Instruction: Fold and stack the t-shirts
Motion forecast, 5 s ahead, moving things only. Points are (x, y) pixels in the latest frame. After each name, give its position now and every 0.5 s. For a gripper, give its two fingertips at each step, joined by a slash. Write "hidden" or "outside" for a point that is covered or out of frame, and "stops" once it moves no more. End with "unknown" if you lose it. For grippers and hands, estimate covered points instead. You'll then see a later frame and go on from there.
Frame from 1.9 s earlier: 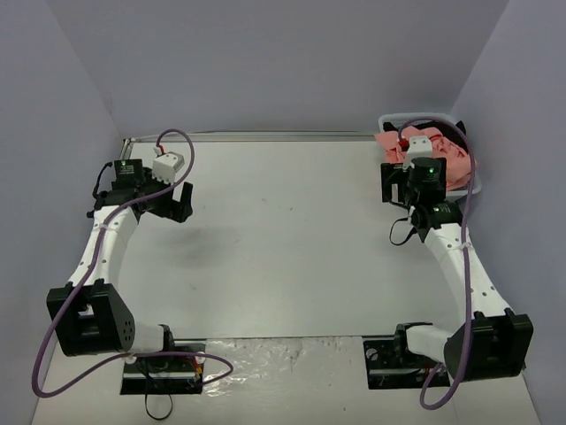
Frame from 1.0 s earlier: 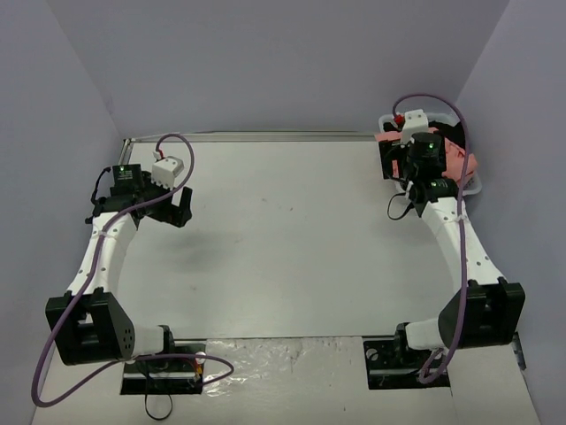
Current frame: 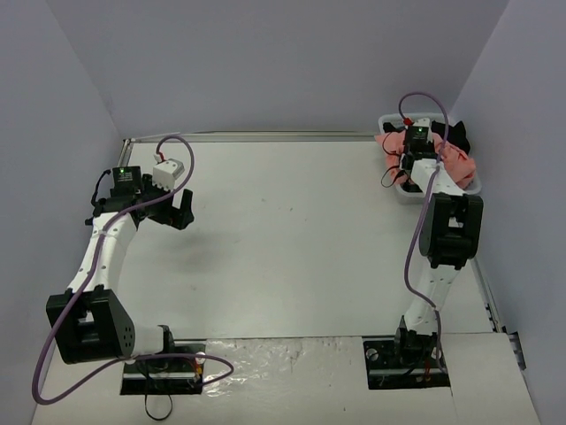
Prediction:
pink t-shirt: (428, 159) (419, 152) (353, 193) (315, 218) (315, 218) (315, 218) (319, 220) (330, 226) (327, 231) (324, 229) (321, 227)
robot's left gripper: (166, 207)/(193, 217) (166, 207)/(193, 218) (166, 207)/(193, 218) (165, 206)/(192, 217) (173, 209)/(199, 220) (173, 209)/(198, 220) (173, 210)/(199, 220) (174, 211)/(199, 221) (187, 207)/(209, 216) (217, 196)/(227, 202) (246, 214)/(256, 235)
robot's right gripper: (432, 169)/(434, 168) (415, 146)/(418, 146) (339, 145)/(350, 138) (323, 205)/(340, 183) (313, 219)/(326, 200) (290, 231)/(299, 214) (302, 233)/(303, 231) (350, 227)/(352, 225) (336, 222)/(337, 220) (278, 211)/(278, 209) (267, 215)/(267, 213)

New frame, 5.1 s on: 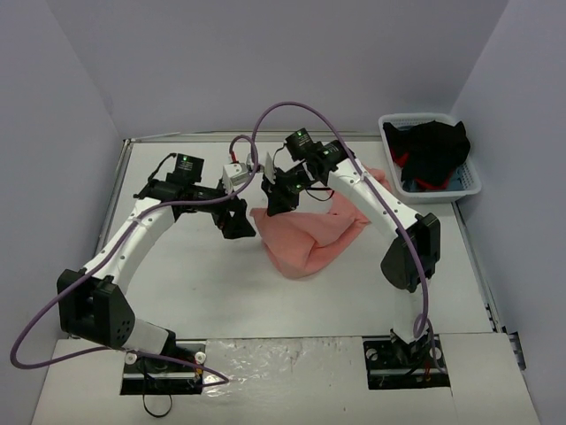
pink t-shirt: (321, 227) (321, 227) (320, 226) (319, 226) (316, 222) (304, 219) (292, 221) (291, 221) (283, 207) (290, 170) (295, 233)
robot's left gripper: (246, 212)/(257, 233) (247, 208)/(260, 230) (258, 211)/(267, 227) (269, 218)/(269, 219) (256, 209)/(257, 211) (219, 209)/(220, 211) (207, 223)/(208, 225) (206, 225)/(206, 226) (187, 187)/(189, 188) (156, 171)/(158, 173) (155, 190)/(157, 191)
robot's right gripper: (267, 215)/(267, 213) (271, 219)/(271, 217) (275, 218)/(275, 216) (276, 216)/(276, 214) (305, 206)/(314, 183) (329, 188)/(348, 173) (334, 186)/(353, 174) (340, 188)/(342, 188) (349, 162)/(351, 161) (399, 137)/(401, 136) (412, 164)/(415, 163)

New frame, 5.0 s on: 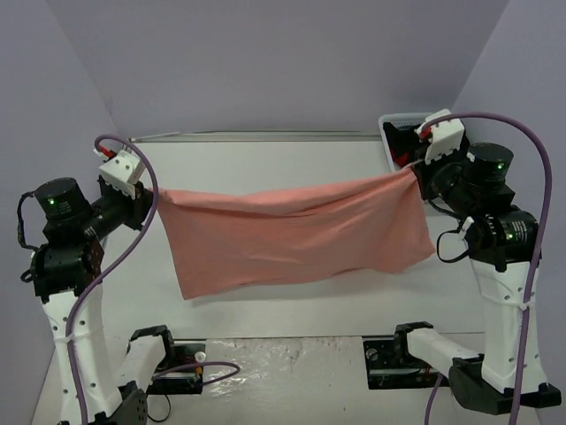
pink t-shirt: (295, 234) (286, 222) (289, 179) (301, 233) (306, 239) (307, 240) (307, 240) (306, 241) (298, 235) (288, 233) (282, 233)
robot's left gripper: (155, 191)/(157, 192) (163, 178)/(165, 179) (142, 155)/(145, 156) (156, 241)/(176, 265) (173, 198)/(186, 207) (213, 201)/(214, 202) (237, 209)/(238, 209) (232, 213)/(233, 213) (223, 213)/(225, 213) (208, 215)/(209, 215) (196, 218)/(200, 218)
robot's right gripper: (413, 165)/(415, 164) (378, 150)/(380, 149) (406, 113)/(408, 112) (397, 239)/(428, 212) (372, 205)/(383, 196) (367, 194)/(369, 193) (371, 196)/(372, 195) (368, 197)/(369, 196) (354, 191)/(355, 190) (336, 184)/(338, 183) (326, 186)/(332, 180)

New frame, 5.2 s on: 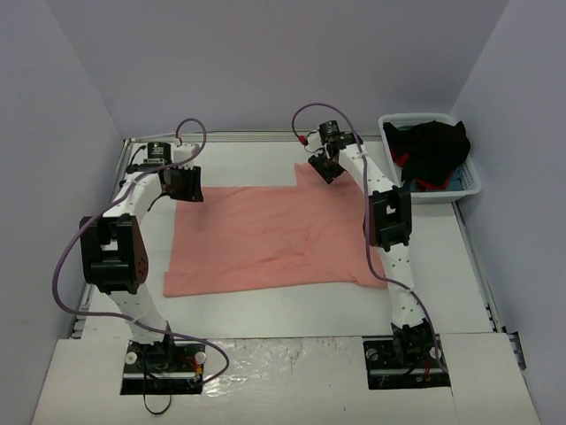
robot's left gripper: (193, 198)/(202, 199) (172, 178)/(183, 178) (177, 183)/(186, 181) (179, 186)/(188, 185) (179, 191)/(188, 190) (187, 194)/(188, 194) (184, 198)/(186, 199) (179, 194)/(180, 194) (180, 195)/(181, 195) stops
robot's right gripper: (329, 182)/(337, 175) (336, 177)/(348, 167) (346, 195)/(359, 185) (348, 197)/(361, 188) (349, 197)/(363, 188) (350, 197)/(363, 188) (348, 159)/(364, 155) (332, 167)/(347, 166) (333, 162)/(343, 162) (334, 162)/(339, 162) (338, 162)/(339, 162)

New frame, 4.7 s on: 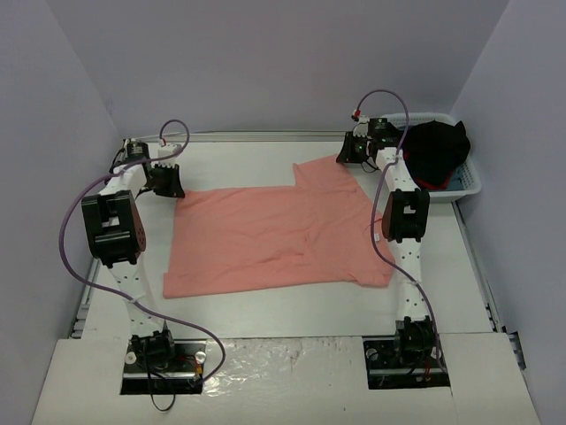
pink t-shirt: (279, 233) (279, 233) (279, 229) (284, 226) (282, 238) (281, 243) stops
robot's left gripper: (183, 196)/(185, 196) (185, 191)/(186, 191) (187, 179)/(188, 179) (180, 183)/(181, 183) (176, 198)/(177, 198) (177, 215)/(178, 215) (175, 224)/(176, 224) (178, 238)/(179, 238) (176, 239)/(180, 242) (178, 236)/(181, 238) (179, 244)/(181, 245)
robot's right gripper: (336, 162)/(339, 162) (338, 162)/(340, 162) (346, 159)/(347, 159) (364, 149)/(366, 149) (370, 176)/(371, 176) (371, 195)/(373, 195) (374, 206)/(376, 206) (369, 226)/(373, 225) (364, 229)/(375, 225) (332, 217)/(340, 213) (330, 222)/(333, 220)

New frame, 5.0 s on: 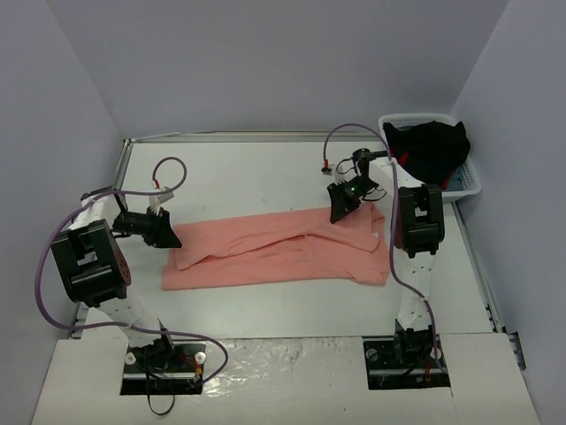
pink t-shirt: (281, 248) (281, 248) (281, 248) (281, 248) (281, 248) (280, 246) (269, 229) (260, 214) (261, 212) stops
robot's left gripper: (179, 244)/(181, 245) (179, 243)/(181, 244) (179, 241)/(181, 242) (180, 240)/(181, 241) (180, 240)/(181, 241) (188, 245)/(189, 245) (190, 248)/(191, 249) (195, 247)/(196, 248) (203, 244)/(204, 245) (225, 270)/(226, 271) (243, 277)/(244, 278)
robot's right gripper: (331, 222)/(332, 221) (331, 224)/(332, 223) (332, 241)/(333, 240) (331, 258)/(333, 256) (334, 262)/(335, 259) (344, 261)/(344, 260) (342, 237)/(343, 237) (317, 192)/(318, 191) (300, 186)/(311, 178) (322, 154)/(344, 141) (337, 177)/(359, 164)

